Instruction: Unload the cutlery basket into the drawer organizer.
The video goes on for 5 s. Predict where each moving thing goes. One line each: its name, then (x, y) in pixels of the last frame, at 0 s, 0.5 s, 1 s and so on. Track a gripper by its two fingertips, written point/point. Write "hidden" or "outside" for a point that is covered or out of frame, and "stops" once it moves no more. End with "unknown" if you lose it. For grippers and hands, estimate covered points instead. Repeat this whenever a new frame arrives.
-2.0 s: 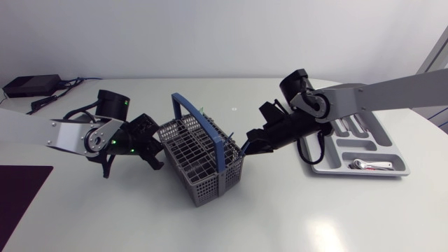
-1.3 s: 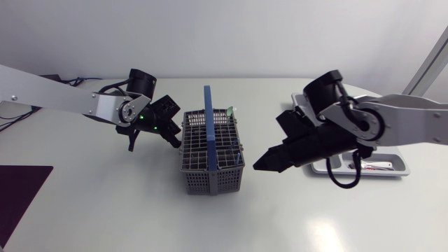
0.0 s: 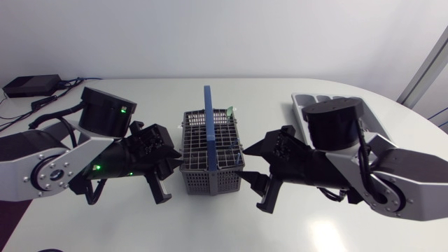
thin blue stick: (234, 168) (234, 167) (238, 161) (266, 136) (312, 116) (331, 124) (325, 129) (319, 131) (316, 139) stops
robot's left gripper: (180, 162)/(183, 168) (181, 163)/(183, 169) (181, 163)/(184, 170) (182, 163)/(184, 169) (182, 165)/(185, 171) (183, 165)/(185, 172) (183, 166)/(185, 172) (183, 166)/(185, 172) (180, 167)/(183, 174) (180, 172)/(183, 178) (181, 175)/(183, 181)
robot's right gripper: (234, 175)/(244, 153) (233, 163)/(236, 156) (235, 153)/(235, 153) (252, 126)/(252, 126) (319, 97)/(320, 97) (333, 108)/(333, 108) (322, 118)/(322, 118) (313, 115)/(313, 115) (309, 115)/(316, 115) (280, 113)/(289, 106) (254, 147)/(261, 132)

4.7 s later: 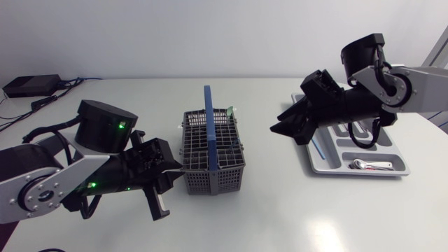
thin blue stick: (232, 157) (232, 157) (232, 157) (230, 158) (229, 149) (246, 130) (291, 123) (326, 130) (331, 136) (324, 143) (317, 147)
robot's right gripper: (271, 130)/(279, 119) (246, 149)/(253, 133) (231, 157)/(238, 140) (230, 146)/(232, 141) (234, 138)/(234, 137) (245, 123)/(245, 123) (308, 97)/(308, 97) (337, 111)/(337, 111) (341, 116)/(341, 116) (327, 120)/(327, 120) (314, 111)/(326, 109)

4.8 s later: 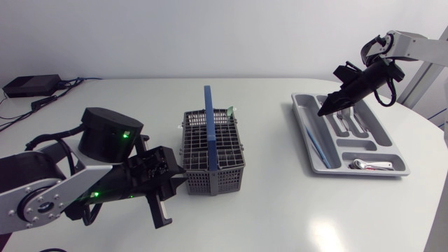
grey cutlery basket with blue handle: (212, 148) (212, 148) (212, 148) (212, 148) (212, 148) (212, 148) (212, 148) (212, 150) (209, 158) (206, 167) (202, 164)
small green spoon: (228, 121) (228, 121) (228, 121) (228, 121) (228, 121) (228, 121) (228, 121) (229, 123) (232, 131) (234, 139) (234, 139)
robot's left gripper: (184, 178)/(186, 185) (184, 178)/(186, 185) (183, 182)/(185, 189) (182, 181)/(183, 188) (181, 181)/(183, 188) (186, 191)/(187, 197) (187, 195)/(188, 200) (187, 199)/(187, 204) (185, 201)/(185, 206) (179, 204)/(180, 209) (168, 196)/(169, 200)
robot's right gripper: (318, 117)/(324, 116) (304, 97)/(319, 91) (258, 118)/(271, 108) (236, 160)/(248, 136) (231, 166)/(243, 142) (253, 121)/(268, 106) (247, 105)/(251, 103) (232, 104)/(232, 104) (229, 116)/(229, 116) (247, 124)/(247, 124) (241, 137)/(241, 137)

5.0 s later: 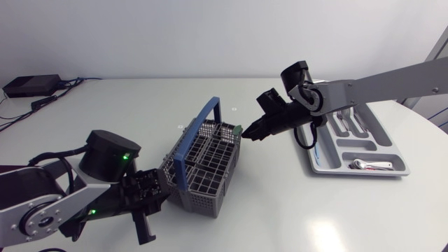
small green spoon: (234, 139) (235, 139) (240, 148) (240, 162) (236, 171) (236, 171) (236, 171) (236, 171) (236, 171) (236, 171) (236, 160)
robot's left gripper: (168, 196)/(169, 200) (161, 184)/(162, 188) (160, 174)/(161, 178) (158, 160)/(159, 163) (134, 142)/(136, 145) (171, 161)/(172, 172) (214, 161)/(212, 175) (235, 159)/(229, 175) (241, 163)/(234, 177) (238, 167)/(237, 169) (238, 158)/(238, 158)
robot's right gripper: (241, 137)/(241, 137) (241, 127)/(241, 127) (247, 138)/(247, 138) (250, 161)/(250, 161) (259, 155)/(260, 155) (274, 173)/(284, 158) (283, 191)/(295, 168) (287, 202)/(299, 175) (290, 211)/(301, 182) (291, 213)/(302, 184) (293, 214)/(304, 184)

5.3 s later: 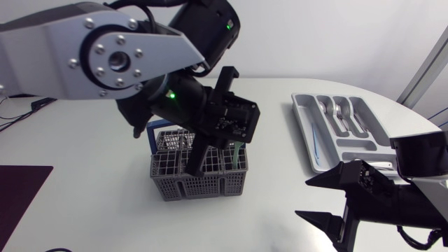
small green spoon: (237, 153) (246, 128) (264, 124) (280, 121) (283, 119) (280, 122) (277, 125) (277, 125) (281, 139) (318, 144) (355, 149)
robot's left gripper: (238, 144)/(238, 144) (238, 108)/(238, 108) (254, 124)/(254, 124) (273, 112)/(273, 112) (267, 113)/(267, 113) (265, 116)/(265, 116) (264, 117)/(264, 117) (263, 117)/(266, 119) (242, 89)/(268, 102) (190, 60)/(221, 72) (157, 74)/(188, 86)
robot's right gripper: (294, 215)/(305, 185) (298, 199)/(313, 168) (296, 165)/(318, 134) (273, 138)/(297, 111) (269, 131)/(287, 112) (270, 128)/(281, 116) (273, 124)/(275, 122) (274, 124)/(275, 123) (280, 141)/(280, 140) (322, 146)/(323, 145) (349, 153)/(349, 151)

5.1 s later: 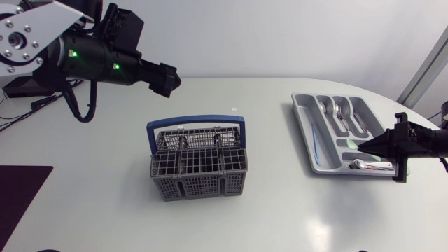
grey cutlery basket with blue handle: (199, 161) (199, 161) (199, 161) (199, 161) (199, 161) (206, 157) (215, 152) (220, 148) stops
small green spoon: (363, 150) (363, 160) (364, 166) stops
robot's left gripper: (152, 77)/(183, 89) (141, 86)/(172, 98) (129, 91)/(160, 103) (120, 111)/(150, 124) (113, 135)/(140, 154) (140, 151)/(162, 172) (157, 139)/(178, 160) (162, 135)/(183, 155) (159, 133)/(181, 154) (143, 115)/(169, 135) (107, 112)/(137, 130)
robot's right gripper: (356, 151)/(356, 150) (366, 161)/(366, 160) (361, 169)/(360, 159) (347, 149)/(348, 129) (289, 161)/(292, 136) (256, 168)/(260, 143) (258, 166)/(264, 143) (262, 163)/(268, 140) (263, 164)/(270, 140) (272, 158)/(282, 129) (298, 148)/(315, 119)

